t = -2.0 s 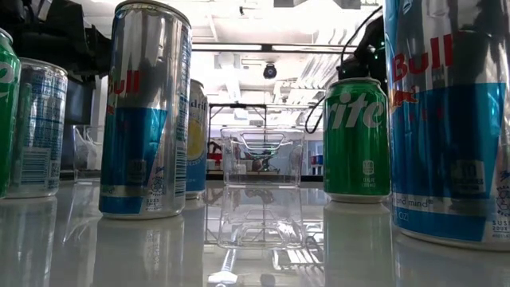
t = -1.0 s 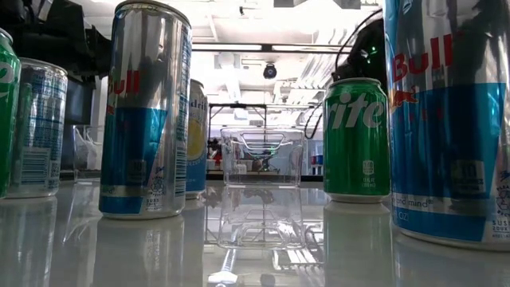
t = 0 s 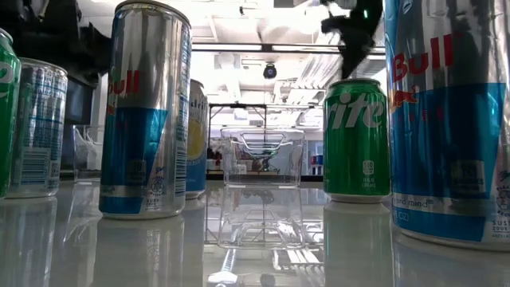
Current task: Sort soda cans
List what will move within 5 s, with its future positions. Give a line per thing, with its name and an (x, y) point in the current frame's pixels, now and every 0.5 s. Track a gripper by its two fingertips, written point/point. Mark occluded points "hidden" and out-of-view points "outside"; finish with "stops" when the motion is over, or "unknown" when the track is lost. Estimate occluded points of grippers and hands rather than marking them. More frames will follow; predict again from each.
white and blue Spindrift can: (177, 139) (177, 139) (177, 139) (177, 139) (179, 139) (180, 139) (127, 149) (72, 160) (70, 161) stops
robot's left gripper: (139, 45)/(139, 41) outside outside (146, 2)/(146, 2) (158, 15)/(158, 15) (162, 11)/(162, 10) (165, 6)/(165, 6) (166, 7)/(166, 7) (106, 40)/(106, 40) (92, 101)/(92, 101) (145, 115)/(145, 115)
robot's right gripper: (336, 82)/(340, 81) outside/(244, 14) (194, 41)/(200, 61) (171, 71)/(178, 88) (175, 67)/(174, 88) (175, 93)/(174, 108) (176, 93)/(174, 104) (219, 86)/(218, 93) (207, 54)/(206, 63) (218, 59)/(218, 67) (246, 30)/(244, 39)

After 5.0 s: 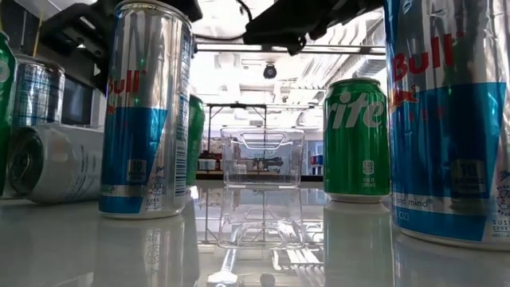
white and blue Spindrift can: (68, 163) (67, 163) (72, 163) (97, 163) (100, 163) (87, 163) (77, 163) (76, 163) (81, 163) (76, 163) (75, 163)
green Sprite can: (178, 140) (173, 143) (177, 142) (175, 143) (175, 143) (175, 143) (175, 143) (178, 143) (234, 124) (234, 147) (233, 148)
robot's left gripper: (145, 115)/(145, 115) (111, 82)/(111, 82) (121, 119)/(121, 119) (160, 55)/(160, 55) (129, 79)/(117, 76) (162, 74)/(136, 63) (187, 108)/(161, 96) (195, 124)/(172, 115) (241, 106)/(236, 99) (240, 129)/(237, 125) (238, 131)/(234, 124)
robot's right gripper: (246, 30)/(244, 39) (250, 37)/(248, 45) (249, 36)/(248, 44) (250, 41)/(249, 48) (250, 41)/(249, 48) (249, 42)/(248, 49) (250, 46)/(250, 53) (262, 46)/(260, 54) (309, 18)/(307, 26) (308, 28)/(307, 35) (308, 28)/(307, 36)

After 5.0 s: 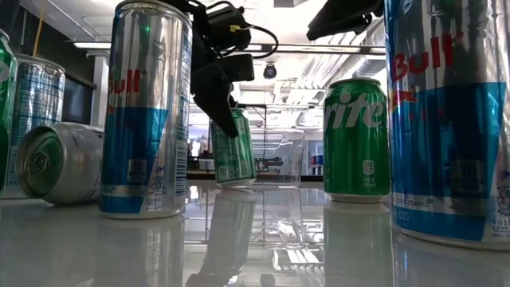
white and blue Spindrift can: (75, 163) (79, 163) (77, 163) (75, 163) (77, 163) (75, 163) (81, 163) (111, 164) (157, 166) (202, 167) (202, 167)
robot's left gripper: (238, 131)/(234, 124) (235, 110)/(231, 104) (168, 88)/(158, 79) (109, 107)/(96, 91) (106, 104)/(98, 102) (96, 104)/(92, 105) (96, 105)/(96, 106) (102, 101)/(105, 105) (106, 80)/(109, 82) (107, 64)/(110, 59) (114, 59)/(120, 55)
robot's right gripper: (308, 28)/(307, 36) (308, 28)/(307, 36) (287, 44)/(288, 49) (190, 8)/(193, 14) (140, 53)/(134, 59) (150, 114)/(119, 123) (144, 152)/(108, 153) (175, 167)/(153, 174) (192, 150)/(180, 162) (225, 119)/(217, 132) (232, 145)/(226, 151)

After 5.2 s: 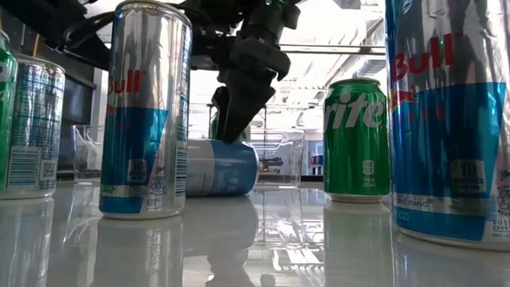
white and blue Spindrift can: (202, 167) (202, 168) (202, 168) (198, 167) (196, 167) (206, 62) (286, 54) (351, 49) (353, 54) stops
green Sprite can: (230, 149) (231, 149) (230, 149) (246, 149) stops
robot's left gripper: (114, 59)/(120, 56) (113, 59)/(120, 56) (113, 59)/(120, 56) (114, 59)/(120, 55) (115, 57)/(122, 52) (135, 31)/(138, 19) (137, 31)/(142, 23) outside outside (329, 20)/outside (345, 33)/outside
robot's right gripper: (228, 149)/(220, 154) (228, 146)/(221, 157) (205, 156)/(188, 157) (220, 197)/(200, 194) (213, 197)/(197, 189) (212, 82)/(205, 88) (301, 53)/(293, 62) (328, 66)/(341, 75) (330, 72)/(343, 82) (330, 72)/(342, 81) (327, 63)/(339, 73)

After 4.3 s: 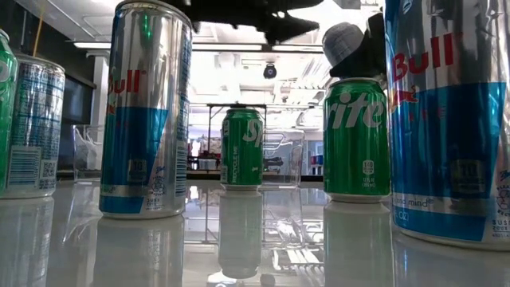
white and blue Spindrift can: (355, 57) (353, 55) (352, 53) (351, 46) (353, 57) (351, 65) hidden hidden hidden hidden hidden
robot's left gripper: (322, 12)/outside (336, 34)/(346, 1) (348, 30)/outside (351, 21)/outside (349, 33)/(358, 14) (350, 45)/(360, 27) (396, 93)/(412, 79) (394, 114)/(411, 98) (367, 90)/(378, 71) (293, 90)/(293, 72) (222, 48)/(231, 41)
robot's right gripper: (330, 73)/(342, 82) (329, 69)/(341, 78) (327, 63)/(338, 72) (326, 60)/(338, 70) (342, 77)/(354, 80) (392, 93)/(398, 100) (397, 61)/(405, 73) (399, 70)/(405, 81) (404, 64)/(402, 79) (385, 62)/(369, 78) (390, 88)/(367, 103)

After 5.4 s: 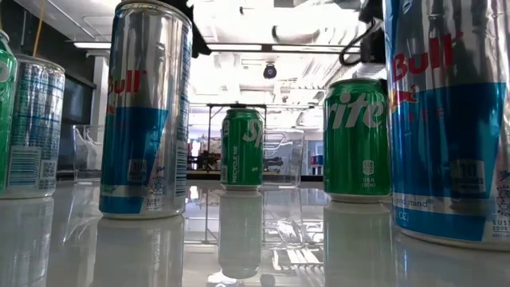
robot's left gripper: (196, 47)/(207, 43) (167, 44)/(179, 49) (153, 52)/(169, 53) (153, 55)/(168, 56) (153, 55)/(168, 54) (153, 60)/(169, 60) (148, 63)/(165, 64) (151, 58)/(168, 58) stops
robot's right gripper: (411, 128)/(383, 135) (396, 145)/(384, 150) (329, 56)/(343, 63) (348, 109)/(363, 109) (345, 135)/(359, 134) (347, 136)/(359, 136) (349, 141)/(360, 141) (354, 150)/(366, 153) (352, 150)/(368, 155) (348, 145)/(367, 151) (347, 127)/(366, 134)

